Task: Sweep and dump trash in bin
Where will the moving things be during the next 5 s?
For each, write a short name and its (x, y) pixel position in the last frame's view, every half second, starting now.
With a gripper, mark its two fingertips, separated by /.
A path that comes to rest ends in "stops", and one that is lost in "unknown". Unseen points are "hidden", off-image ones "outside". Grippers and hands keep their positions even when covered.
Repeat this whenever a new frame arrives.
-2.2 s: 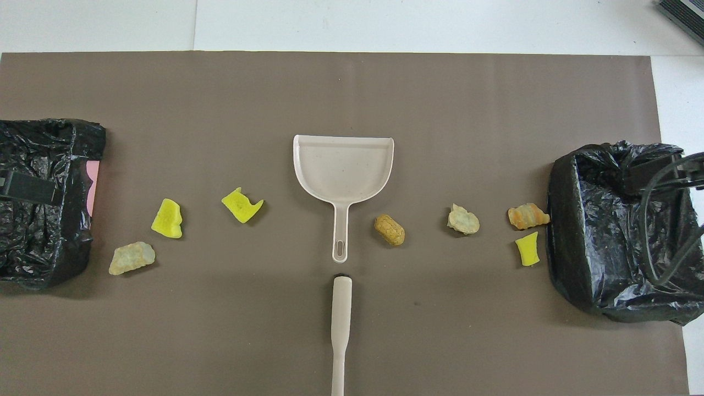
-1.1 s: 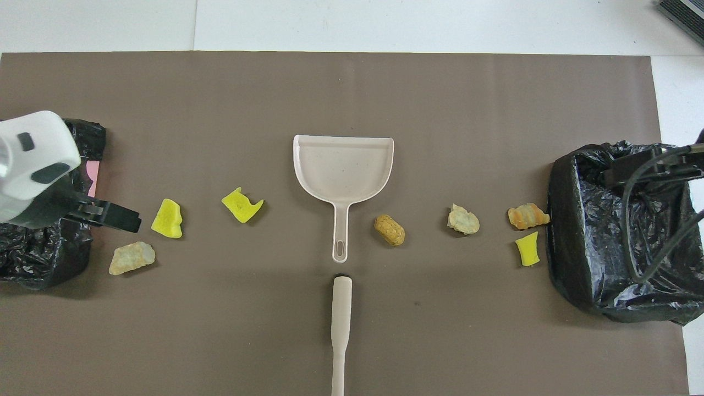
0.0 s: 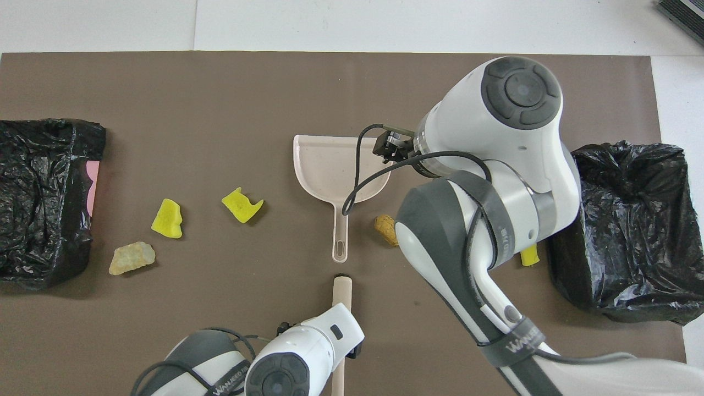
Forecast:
beige dustpan: (342, 183) (342, 183) (342, 183) (342, 183) (342, 183) (342, 183) (343, 183) (353, 181) (351, 180) (345, 173) (335, 195)
beige hand brush: (340, 335) (340, 335) (338, 333) (327, 320) (280, 300) (238, 277) (199, 256) (189, 251) (188, 245) (157, 246) (112, 267)
robot's left gripper: (343, 329)/(301, 322) (365, 384)/(324, 377) (357, 377)/(331, 375) (338, 353)/(326, 353) (294, 333)/(281, 333) (236, 301)/(223, 301) (204, 285)/(192, 285) (192, 280)/(180, 280) (190, 269)/(178, 269) (160, 274)/(147, 277) (109, 288)/(96, 293)
robot's right gripper: (436, 174)/(390, 157) (404, 184)/(360, 166) (405, 184)/(362, 166) (401, 187)/(359, 169) (380, 201)/(339, 185) (363, 228)/(323, 217) (355, 237)/(332, 233) (359, 230)/(337, 228) (359, 222)/(345, 224) (387, 210)/(374, 218) (382, 230)/(373, 241)

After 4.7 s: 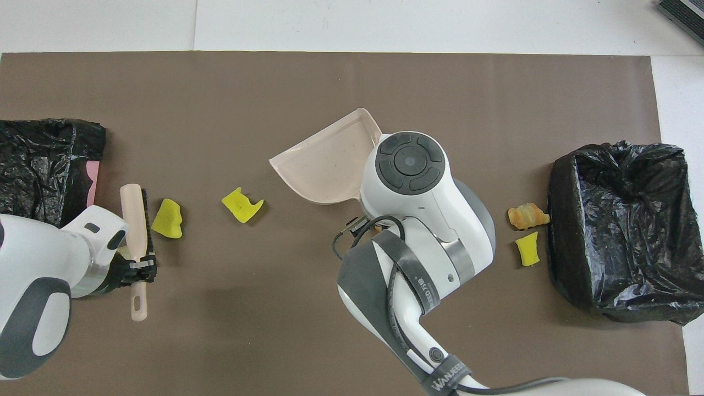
beige dustpan: (342, 168) (328, 217) (335, 226) (332, 227) (329, 226) (328, 225) (328, 228) (329, 232) (329, 232) (328, 232) (325, 228)
beige hand brush: (136, 248) (91, 284) (98, 302) (161, 268) (195, 241) (178, 205) (180, 190) (210, 204) (263, 230) (303, 248) (283, 220)
yellow sponge chunk: (167, 219) (167, 219) (167, 219) (190, 201) (224, 184) (234, 177) (234, 177) (250, 184) (294, 211) (332, 232) (324, 217)
notched yellow sponge chunk: (242, 206) (242, 206) (242, 206) (242, 206) (256, 202) (263, 201) (263, 201) (273, 207) (301, 229) (329, 248) (329, 238)
pale oblong bread piece: (132, 257) (132, 257) (132, 257) (190, 231) (228, 218) (235, 217) (235, 217) (239, 221) (274, 242) hidden (293, 252)
robot's left gripper: (134, 277)/(121, 281) (105, 307)/(91, 312) (118, 329)/(104, 334) (170, 297)/(159, 301) (208, 269)/(197, 270) (184, 236)/(172, 236) (178, 217)/(167, 217) (210, 232)/(199, 231) (263, 257)/(252, 256) (306, 279)/(295, 278) (288, 251)/(277, 251)
robot's right gripper: (383, 217)/(371, 226) (385, 243)/(378, 255) (394, 248)/(388, 261) (395, 240)/(391, 254) (389, 235)/(386, 248) (389, 235)/(386, 248) (389, 235)/(386, 248) (392, 239)/(389, 253) (393, 238)/(391, 252) (394, 238)/(391, 252) (387, 234)/(384, 247)

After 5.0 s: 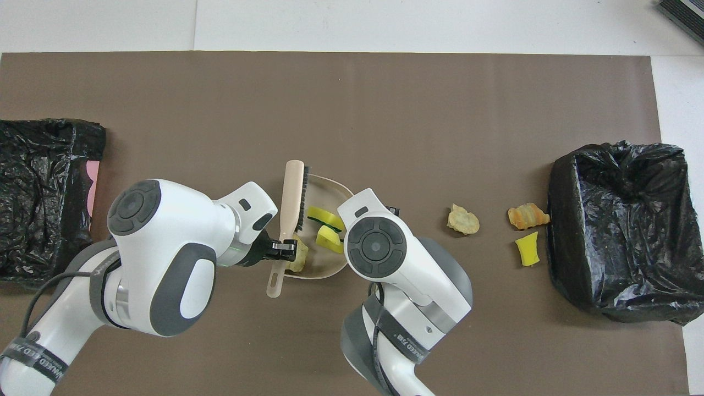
beige dustpan: (326, 229) (319, 219) (314, 208) (346, 184) (441, 173) (529, 172) (582, 181) (587, 181) (591, 179) (599, 172) (651, 185)
beige hand brush: (288, 223) (239, 191) (204, 182) (209, 199) (250, 249) (290, 294) (303, 319) (309, 324) (320, 330) stops
yellow sponge chunk: (324, 218) (315, 208) (312, 197) (344, 172) (435, 159) (518, 158) (571, 167) (574, 167) (579, 165) (587, 156) (640, 171)
notched yellow sponge chunk: (330, 239) (320, 231) (315, 221) (347, 198) (442, 186) (530, 185) (584, 194) (589, 194) (593, 192) (600, 185) (656, 199)
pale oblong bread piece: (295, 253) (280, 241) (273, 228) (304, 203) (400, 191) (488, 192) (543, 201) (547, 201) (550, 198) (556, 191) (610, 206)
robot's left gripper: (291, 253)/(280, 253) (240, 219)/(229, 220) (210, 216)/(198, 219) (228, 245)/(216, 247) (275, 288)/(263, 290) (309, 336)/(298, 338) (315, 345)/(303, 348) (329, 362)/(318, 364) (333, 363)/(316, 365) (328, 320)/(285, 327) (277, 254)/(234, 261)
robot's right gripper: (388, 235)/(385, 248) (377, 231)/(373, 245) (383, 218)/(377, 231) (442, 193)/(436, 207) (540, 179)/(537, 194) (638, 184)/(636, 199) (665, 188)/(663, 204) (672, 189)/(670, 205) (674, 188)/(672, 203) (692, 178)/(689, 194) outside

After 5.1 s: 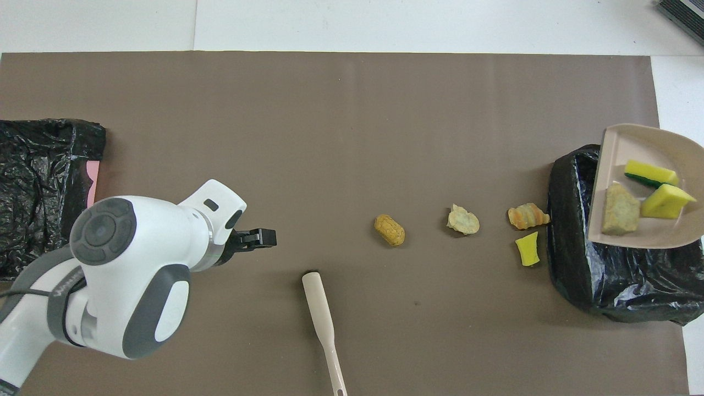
beige dustpan: (661, 188) (692, 209) (693, 213) (689, 210) (699, 200) (703, 186) (685, 170) (627, 159) (548, 153) (458, 154) (385, 157)
yellow sponge chunk: (650, 174) (676, 195) (663, 196) (649, 189) (622, 190) (611, 190) (611, 190) (611, 190) hidden (611, 190) (611, 190)
notched yellow sponge chunk: (667, 202) (693, 222) (688, 221) (675, 212) (634, 213) (616, 213) (616, 213) (616, 213) hidden (616, 213) (616, 213)
pale oblong bread piece: (620, 209) (651, 232) (653, 236) (645, 233) (613, 236) (598, 238) (598, 238) (598, 238) hidden (598, 238) (598, 238)
robot's left gripper: (267, 240)/(224, 248) (214, 189)/(168, 194) (148, 172)/(97, 170) (117, 169)/(61, 166) (114, 176)/(57, 172) stops
robot's right gripper: outside outside outside outside outside outside outside outside (624, 201)/(607, 209) (487, 213)/(471, 215) (398, 217)/(382, 216)

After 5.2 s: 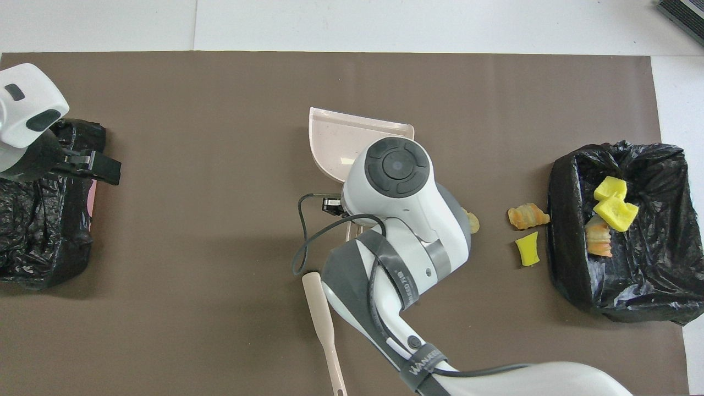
beige dustpan: (360, 157) (344, 159) (331, 160) stops
beige hand brush: (324, 331) (324, 331) (324, 331) (324, 331) (324, 331) (324, 331) (328, 331) (333, 334) (331, 338) (375, 313) (437, 275)
robot's left gripper: (113, 177)/(55, 173) (113, 177)/(55, 173) (113, 177)/(55, 173) (117, 175)/(59, 171) (183, 166)/(131, 163) (248, 160)/(201, 160) (293, 164)/(250, 166) (303, 166)/(260, 167) (315, 175)/(274, 174) (331, 200)/(293, 195) (330, 205)/(310, 202)
robot's right gripper: (365, 215)/(351, 213) (333, 209)/(317, 206) (343, 204)/(301, 198) (354, 244)/(309, 241) (358, 294)/(314, 303) (350, 333)/(308, 347) (356, 346)/(327, 357) (350, 359)/(339, 363) (350, 365)/(338, 369) (382, 350)/(369, 353) (443, 300)/(428, 301)

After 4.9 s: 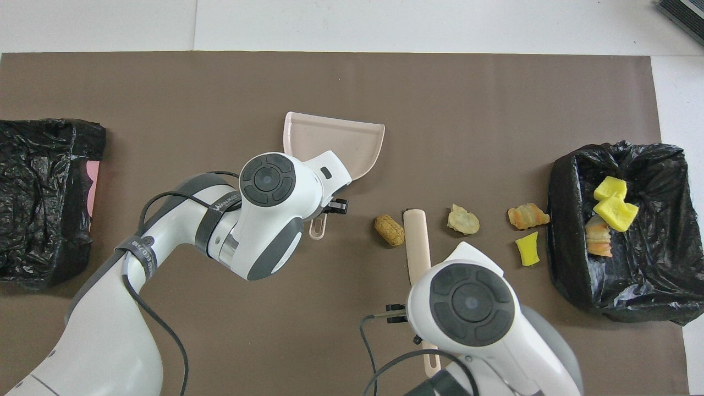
beige dustpan: (331, 160) (335, 162) (309, 137) (285, 128) (277, 149) (282, 182) (290, 201) (299, 214) (308, 225) (311, 231) (311, 233)
beige hand brush: (422, 286) (482, 241) (541, 239) (565, 264) (569, 265) (554, 262) (539, 261) (506, 261) (420, 264) (378, 271) (334, 270)
golden brown nugget: (388, 230) (388, 230) (388, 230) (388, 230) (388, 230) (388, 230) (388, 230) (384, 231) (361, 240) (337, 263) (311, 264)
pale round bread scrap: (463, 220) (463, 220) (463, 220) (463, 220) (463, 220) (463, 220) (463, 220) (448, 222) (380, 229) (337, 239) (312, 241)
orange striped pastry piece: (528, 216) (528, 216) (528, 216) (528, 216) (528, 216) (527, 216) (520, 215) (489, 214) (399, 217) (358, 225) (344, 225)
small yellow sponge piece: (528, 249) hidden (528, 249) (528, 249) (528, 249) (527, 248) (520, 246) (490, 244) (401, 249) (366, 256) hidden
robot's left gripper: (332, 206)/(307, 201) (326, 209)/(313, 206) (275, 183)/(263, 176) (239, 164)/(230, 154) (219, 171)/(214, 158) (224, 195)/(222, 182) (232, 218)/(230, 205) (241, 230)/(239, 217) (248, 239)/(247, 225) stops
robot's right gripper: (431, 311)/(417, 313) (488, 269)/(474, 269) (552, 255)/(538, 254) (579, 295)/(565, 295) (578, 294)/(564, 292) (569, 291)/(555, 288) (544, 289)/(531, 288) (496, 283)/(484, 284) (430, 289)/(419, 290) (367, 305)/(355, 306) (357, 290)/(344, 292)

